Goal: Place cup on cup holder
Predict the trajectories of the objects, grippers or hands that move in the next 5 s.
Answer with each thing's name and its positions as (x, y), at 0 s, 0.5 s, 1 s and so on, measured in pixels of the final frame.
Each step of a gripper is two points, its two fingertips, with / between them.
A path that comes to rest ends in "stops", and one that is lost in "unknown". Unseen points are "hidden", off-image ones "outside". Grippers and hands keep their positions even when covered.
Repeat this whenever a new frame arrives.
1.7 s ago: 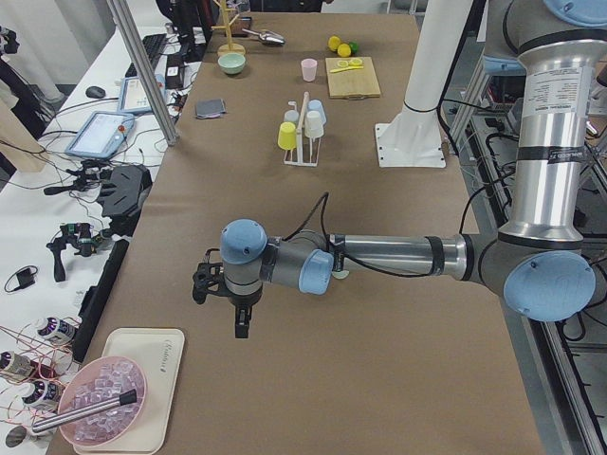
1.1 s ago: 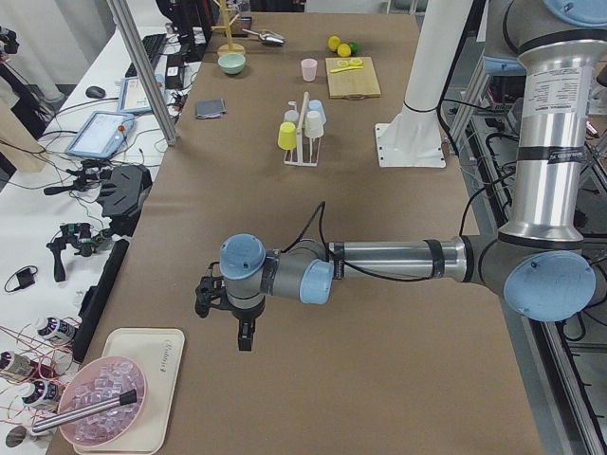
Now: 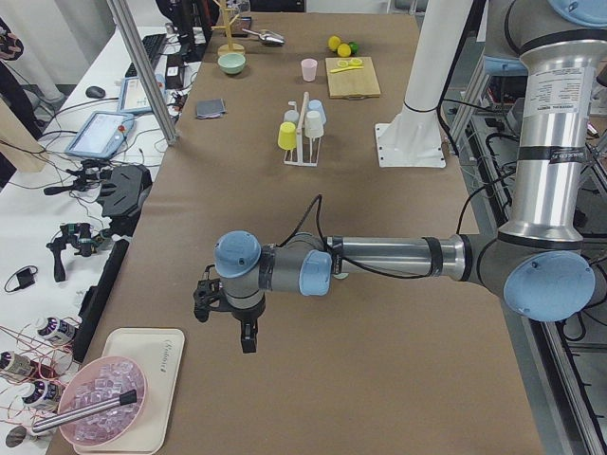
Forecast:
robot's left gripper: (251, 346)/(252, 312) (242, 342)/(245, 309) (218, 316)/(222, 286) (184, 288)/(189, 261) (173, 263)/(175, 240) (181, 244)/(182, 223) (206, 232)/(206, 213) (227, 229)/(230, 210) (247, 236)/(255, 217) (276, 252)/(285, 233) (294, 255)/(303, 236)
robot's right gripper: (298, 10)/(301, 2) (291, 20)/(293, 12) (286, 32)/(289, 24) (281, 37)/(284, 29) (278, 45)/(281, 37) (284, 58)/(287, 48) (293, 72)/(294, 62) (296, 75)/(296, 65) (297, 75)/(298, 65) (301, 77)/(301, 67) (304, 78)/(304, 69)

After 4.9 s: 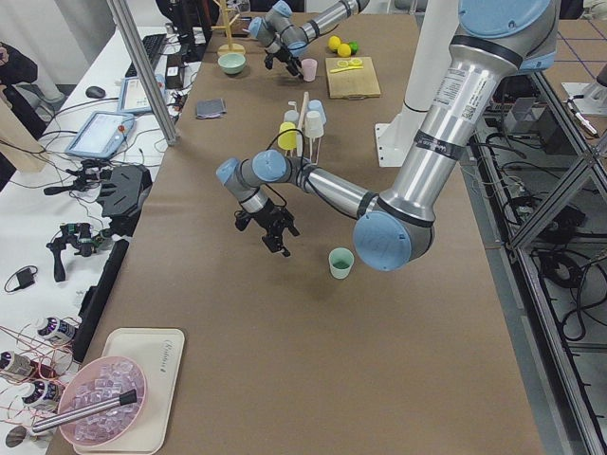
light green cup: (340, 264) (340, 264) (340, 264) (340, 264) (340, 264) (340, 264) (340, 264) (340, 264) (343, 264) (338, 260) (328, 254)
pink cup: (309, 69) (309, 69) (309, 69) (307, 67) (304, 63) (300, 58) (293, 50) (283, 36) (279, 39) stops
robot's left gripper: (290, 256)/(299, 237) (305, 255)/(314, 236) (316, 260)/(326, 241) (321, 266)/(333, 248) (323, 269)/(335, 252) (325, 274)/(337, 256) (328, 274)/(340, 256) (333, 276)/(345, 258) (337, 279)/(349, 262) (340, 276)/(349, 263) (326, 269)/(334, 256)
robot's right gripper: (303, 78)/(303, 68) (306, 78)/(306, 69) (308, 79)/(308, 70) (311, 79)/(311, 70) (311, 78)/(311, 70) (305, 74)/(306, 67) (292, 58)/(293, 52) (281, 43)/(282, 39) (276, 45)/(275, 42) (278, 50)/(275, 49) (280, 47)/(276, 50)

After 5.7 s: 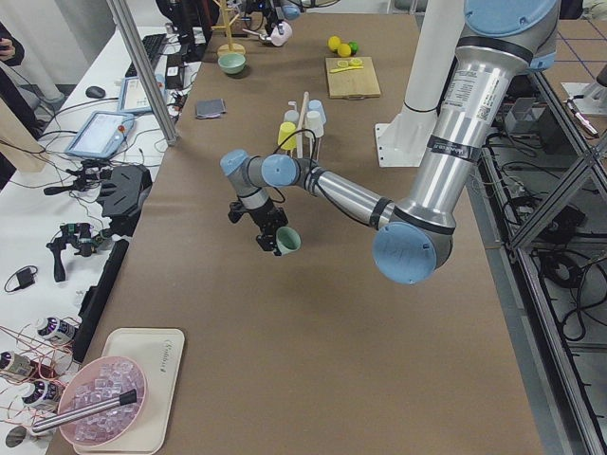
light green cup: (285, 241) (236, 224) (196, 203) (184, 167) (204, 121) (232, 96) (265, 89) (287, 101) (297, 107) (304, 110) (308, 113)
pink cup: (281, 34) (280, 28) (279, 23) (278, 24) (277, 29) (276, 34) (276, 38) (277, 42) (280, 48) (283, 54) (285, 60)
robot's left gripper: (273, 255)/(280, 241) (224, 243)/(230, 228) (185, 215)/(191, 197) (171, 171)/(176, 151) (188, 129)/(195, 109) (228, 101)/(236, 83) (261, 98)/(269, 80) (278, 110)/(284, 93) (294, 116)/(299, 99) (301, 119)/(306, 102) (299, 121)/(304, 105)
robot's right gripper: (282, 34)/(276, 42) (281, 23)/(274, 34) (282, 20)/(274, 34) (281, 17)/(272, 32) (280, 21)/(270, 36) (281, 25)/(270, 37) (282, 32)/(271, 43) (284, 34)/(272, 45) (285, 37)/(273, 48) (287, 41)/(274, 52) (293, 53)/(282, 64)

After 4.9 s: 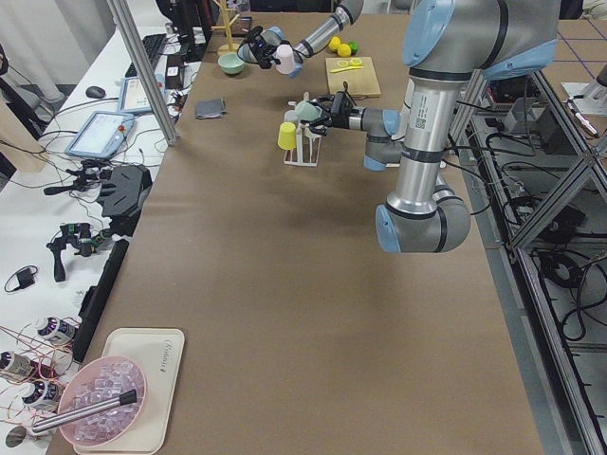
light green cup: (308, 113) (306, 114) (303, 116) (304, 123) (310, 137) stops
pink cup: (285, 59) (286, 62) (288, 65) (289, 67) (289, 69) (291, 72) (293, 75) (293, 77) (291, 77) (291, 79) (294, 83)
robot's left gripper: (300, 121)/(305, 104) (299, 122)/(303, 105) (297, 124)/(301, 108) (296, 126)/(300, 110) (295, 129)/(299, 111) (295, 129)/(300, 107) (272, 116)/(278, 92) (242, 115)/(250, 92) (220, 143)/(228, 121) (207, 191)/(215, 169) (207, 235)/(215, 211)
robot's right gripper: (291, 50)/(279, 61) (297, 57)/(286, 68) (296, 59)/(284, 69) (296, 60)/(283, 69) (297, 62)/(284, 69) (298, 63)/(285, 70) (302, 70)/(289, 77) (302, 73)/(289, 80) stops

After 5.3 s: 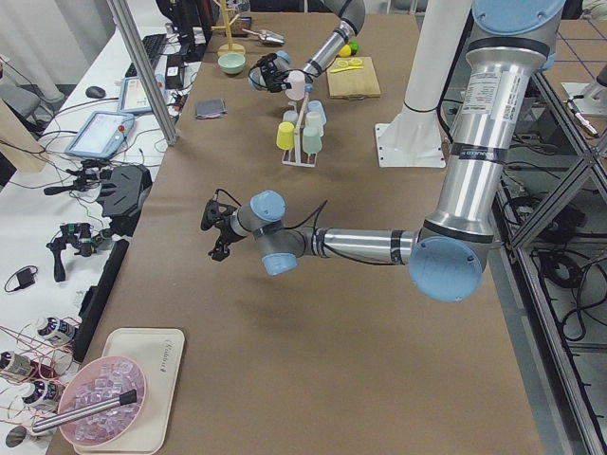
pink cup: (295, 85) (296, 86) (294, 87) (293, 89) (291, 91) (290, 100) (289, 110) stops
robot's left gripper: (210, 253)/(217, 228) (222, 280)/(228, 255) (225, 305)/(233, 277) (225, 325)/(233, 295) (250, 348)/(257, 316) (261, 356)/(266, 323) (260, 352)/(264, 319) (263, 350)/(266, 318) (268, 350)/(271, 317) (272, 356)/(276, 322) (273, 354)/(277, 321)
robot's right gripper: (303, 78)/(291, 85) (305, 79)/(292, 87) (303, 76)/(290, 84) (300, 74)/(287, 82) (300, 74)/(286, 82) (300, 72)/(283, 83) (294, 62)/(277, 75) (290, 48)/(275, 64) (291, 37)/(278, 55) (297, 32)/(287, 47) (305, 32)/(297, 42)

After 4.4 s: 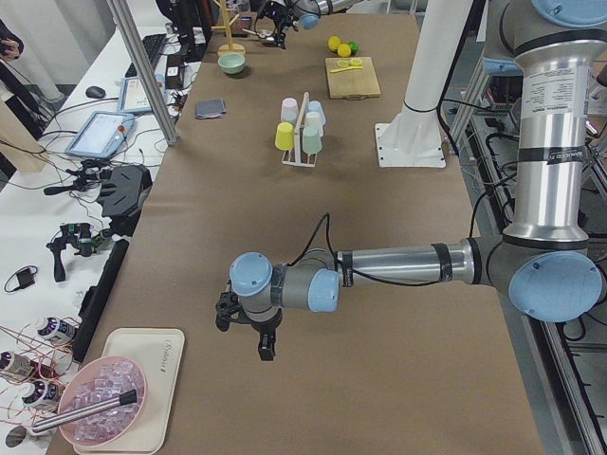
robot's right gripper: (297, 32)/(286, 48) (304, 32)/(296, 43) (313, 32)/(309, 39) (318, 28)/(317, 32) (319, 25)/(321, 26) (319, 23)/(319, 20) (320, 25)/(318, 21) (316, 27)/(315, 22) (312, 28)/(311, 22) stops

